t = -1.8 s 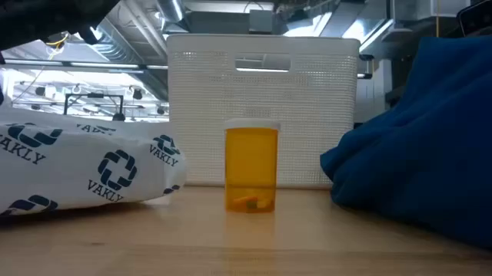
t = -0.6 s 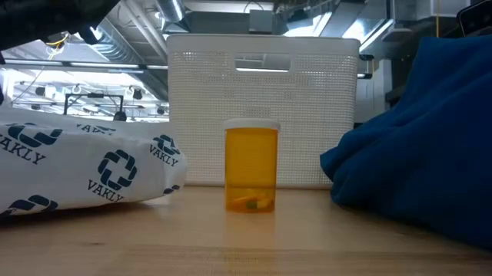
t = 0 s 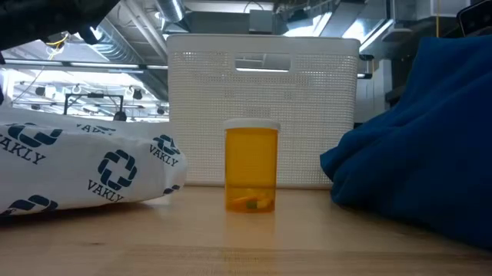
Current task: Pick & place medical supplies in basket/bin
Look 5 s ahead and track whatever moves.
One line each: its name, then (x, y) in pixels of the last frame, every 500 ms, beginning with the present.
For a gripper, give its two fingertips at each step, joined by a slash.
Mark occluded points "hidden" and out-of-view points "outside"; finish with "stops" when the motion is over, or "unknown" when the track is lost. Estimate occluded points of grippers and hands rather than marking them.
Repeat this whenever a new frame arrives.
robot's left gripper: outside outside outside outside outside outside outside outside outside (131, 13)/(131, 12) (127, 31)/(127, 31)
robot's right gripper: (417, 51)/(415, 52) (417, 51)/(415, 52) (417, 51)/(415, 52) (417, 51)/(415, 52) (417, 51)/(415, 52) (417, 51)/(415, 52) (417, 51)/(415, 52) (417, 51)/(415, 52) (417, 51)/(415, 52) (417, 51)/(415, 52) (406, 53)/(404, 54)

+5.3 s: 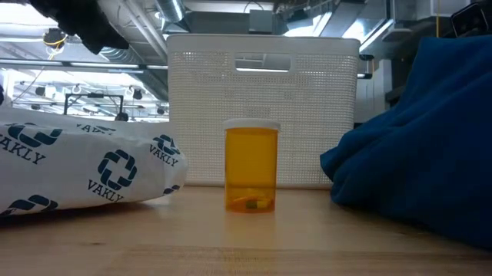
robot's left gripper: (128, 49)/(128, 49) (90, 73)/(90, 73) (88, 82)/(80, 78) (85, 88)/(65, 77) (61, 125)/(35, 119) (60, 142)/(35, 142) (70, 155)/(46, 162) (79, 166)/(54, 175) (73, 172)/(49, 181) (69, 169)/(45, 173) (61, 153)/(34, 153)

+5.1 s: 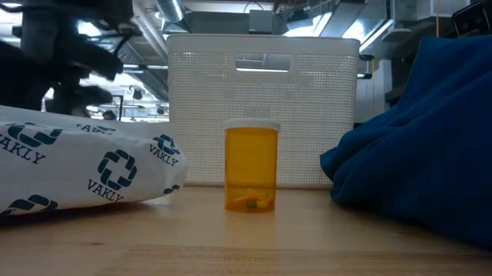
small dark flat packet: hidden hidden (115, 44) hidden hidden hidden (232, 27) (240, 48) hidden hidden hidden
robot's left gripper: (62, 146)/(36, 144) (116, 92)/(98, 82) (139, 40)/(115, 27) outside outside outside (240, 28)/(245, 27) (247, 47)/(250, 48) (255, 63)/(256, 63) (251, 106)/(251, 108) (240, 122)/(240, 125)

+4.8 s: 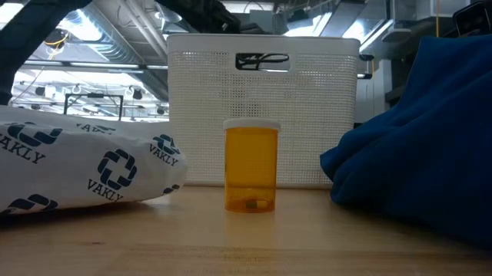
robot's left gripper: (243, 121)/(243, 124) (238, 127)/(237, 130) (239, 127)/(239, 131) (233, 122)/(232, 130) (238, 101)/(237, 106) (229, 39)/(229, 38) (204, 11)/(204, 11) outside (197, 2)/(197, 2) outside outside
robot's right gripper: (405, 54)/(403, 55) (405, 54)/(403, 55) (405, 54)/(403, 55) (405, 54)/(403, 55) (405, 54)/(403, 55) (405, 54)/(403, 55) (405, 54)/(403, 55) (405, 54)/(403, 55) (404, 54)/(403, 55) (399, 47)/(399, 47) (430, 33)/(430, 33)

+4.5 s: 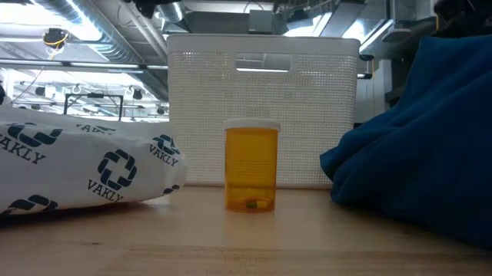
robot's right gripper: (399, 47)/(399, 47) (430, 33)/(430, 33) outside outside outside outside outside outside outside outside outside

